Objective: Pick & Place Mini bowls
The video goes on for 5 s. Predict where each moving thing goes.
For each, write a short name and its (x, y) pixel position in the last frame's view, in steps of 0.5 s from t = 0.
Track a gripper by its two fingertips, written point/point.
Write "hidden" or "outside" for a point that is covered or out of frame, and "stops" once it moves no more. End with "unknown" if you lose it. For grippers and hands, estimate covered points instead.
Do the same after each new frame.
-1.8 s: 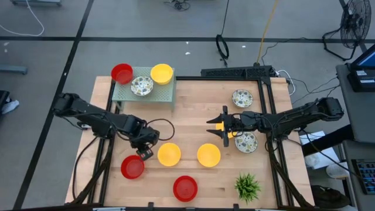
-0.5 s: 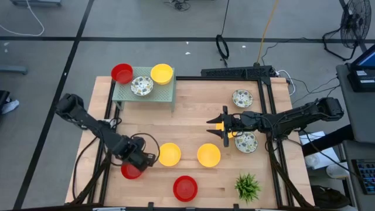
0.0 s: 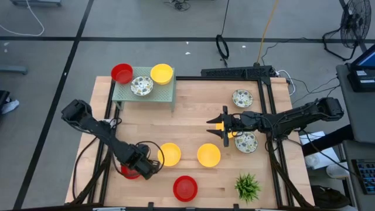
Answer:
red mini bowl: (132, 167) (134, 167) (135, 165) hidden (146, 140) (152, 110) (146, 79) (127, 62) (120, 67) (122, 70) (123, 73)
robot's left gripper: (142, 166)/(147, 167) (144, 160)/(149, 162) (145, 161)/(147, 162) (145, 160)/(146, 160) (154, 149)/(155, 149) (165, 125)/(165, 125) (155, 83)/(155, 83) (132, 65)/(132, 65) (122, 70)/(123, 70) (127, 73)/(128, 73) (131, 75)/(131, 75)

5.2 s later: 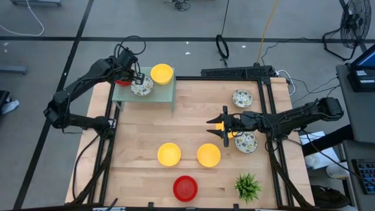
robot's left gripper: (131, 75)/(131, 75) (130, 74)/(131, 75) (137, 74)/(142, 76) (140, 71)/(145, 74) (159, 96)/(161, 100) (162, 118)/(163, 124) (160, 128)/(162, 134) (164, 139)/(166, 145) (161, 160)/(159, 166) (163, 159)/(160, 165) (162, 160)/(161, 161)
robot's right gripper: (206, 129)/(206, 122) (206, 129)/(206, 122) (206, 129)/(206, 122) (206, 129)/(206, 122) (206, 129)/(206, 122) (207, 122)/(207, 116) (207, 120)/(207, 114) (204, 122)/(205, 116) (208, 128)/(210, 120) (209, 131)/(211, 124) (209, 131)/(211, 123)

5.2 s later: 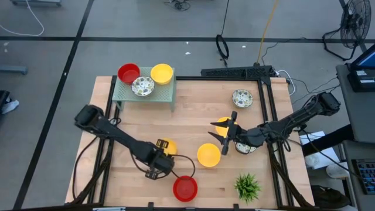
yellow mini bowl: (166, 149) (166, 108) (162, 74) (161, 70) (162, 69) (161, 73) stops
robot's left gripper: (162, 160)/(162, 160) (170, 125)/(170, 125) (167, 84)/(167, 84) (165, 79)/(165, 79) (166, 78)/(166, 78) (163, 74)/(165, 77) (166, 79)/(169, 83) (175, 107)/(176, 111) (176, 123)/(176, 128) (175, 129)/(175, 134) (174, 135)/(173, 140)
robot's right gripper: (208, 131)/(211, 124) (208, 131)/(211, 123) (209, 131)/(212, 124) (209, 124)/(212, 117) (209, 124)/(212, 117) (209, 124)/(212, 117) (209, 123)/(212, 117) (212, 119)/(215, 113) (227, 115)/(232, 111) (233, 106)/(239, 103) (232, 104)/(238, 101)

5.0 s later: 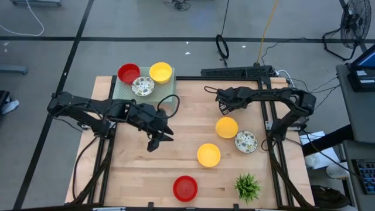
white floral patterned bowl: (242, 98) hidden hidden (201, 110) (188, 119) (185, 129) (186, 133) stops
robot's left gripper: (174, 135)/(173, 140) (173, 137)/(172, 142) (173, 137)/(172, 142) (173, 137)/(172, 142) (174, 137)/(173, 142) (179, 136)/(178, 141) (179, 135)/(179, 140) (179, 135)/(179, 140) (178, 136)/(177, 142) (170, 141)/(169, 146) (178, 145)/(175, 150)
robot's right gripper: (232, 104)/(238, 101) (234, 103)/(235, 102) (211, 107)/(211, 107) (193, 119)/(193, 118) (180, 130)/(180, 129) (180, 138)/(180, 138) (181, 143)/(181, 143) (184, 142)/(184, 142) (182, 145)/(183, 139) (188, 149)/(189, 140) (206, 148)/(206, 140)

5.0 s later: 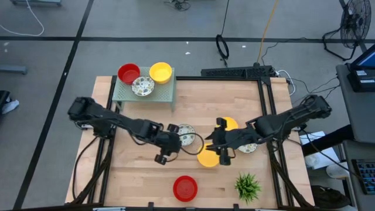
white floral patterned bowl: (185, 134) (186, 133) (186, 130) (178, 119) (151, 83) (141, 81) hidden hidden hidden hidden (142, 86)
robot's left gripper: (178, 145)/(175, 150) (183, 143)/(181, 147) (183, 140)/(182, 142) (179, 134)/(179, 135) (156, 95)/(156, 95) (146, 91)/(146, 91) (147, 94)/(147, 94) (147, 93)/(148, 94) (147, 91)/(149, 94) (161, 108)/(161, 111) (167, 120)/(167, 123)
robot's right gripper: (206, 148)/(206, 140) (211, 146)/(211, 137) (213, 146)/(212, 138) (214, 145)/(213, 137) (214, 145)/(213, 137) (213, 146)/(212, 138) (213, 146)/(212, 138) (213, 146)/(212, 138) (211, 145)/(211, 137) (215, 140)/(217, 133) (216, 136)/(219, 130)

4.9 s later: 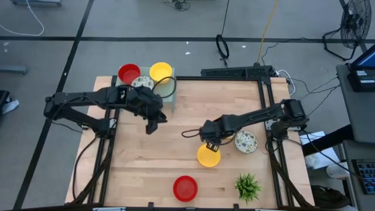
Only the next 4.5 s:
yellow mini bowl: (227, 128) (228, 127) (229, 127) hidden hidden hidden hidden (214, 120) (205, 123) (195, 127)
robot's left gripper: (167, 118)/(167, 121) (166, 127)/(166, 131) (165, 133)/(165, 137) stops
robot's right gripper: (216, 136)/(219, 131) (214, 133)/(218, 128) (218, 134)/(222, 129) (216, 128)/(221, 124) (235, 119)/(241, 116) (236, 123)/(242, 120) (232, 121)/(233, 121) (205, 125)/(205, 125) (188, 131)/(188, 131) (185, 136)/(185, 136)

